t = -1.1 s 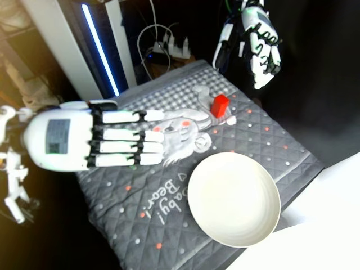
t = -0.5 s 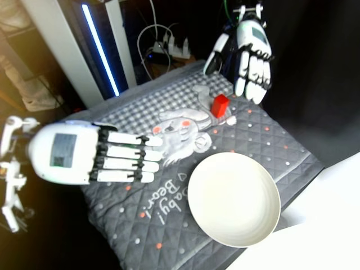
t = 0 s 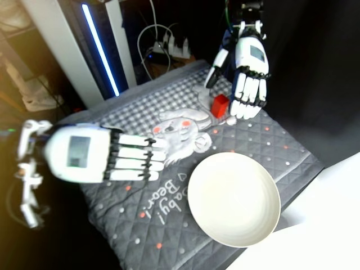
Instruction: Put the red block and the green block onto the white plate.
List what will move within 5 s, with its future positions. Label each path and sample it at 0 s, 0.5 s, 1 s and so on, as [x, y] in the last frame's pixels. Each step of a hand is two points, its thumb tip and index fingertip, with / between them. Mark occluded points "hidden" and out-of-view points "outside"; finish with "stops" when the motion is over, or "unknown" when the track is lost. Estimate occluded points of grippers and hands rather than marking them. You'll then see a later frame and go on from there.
red block: [220, 106] [218, 103] [218, 102] [218, 103] [218, 108] [218, 113] [218, 113] [217, 112] [220, 119] [241, 143] [234, 163]
left robot hand: [123, 133]/[166, 143] [129, 140]/[168, 144] [133, 143]/[155, 144] [136, 145]/[147, 145] [138, 147]/[150, 147] [141, 147]/[154, 148] [142, 146]/[153, 147] [141, 147]/[152, 148] [160, 151]/[174, 153] [235, 151]/[251, 153] [217, 129]/[242, 135]
right robot hand: [208, 87]/[233, 114] [206, 93]/[215, 114] [209, 94]/[216, 108] [210, 96]/[215, 105] [211, 98]/[210, 107] [213, 96]/[217, 111] [215, 97]/[221, 117] [215, 104]/[215, 122] [219, 110]/[222, 129] [241, 127]/[255, 151] [231, 113]/[253, 139]

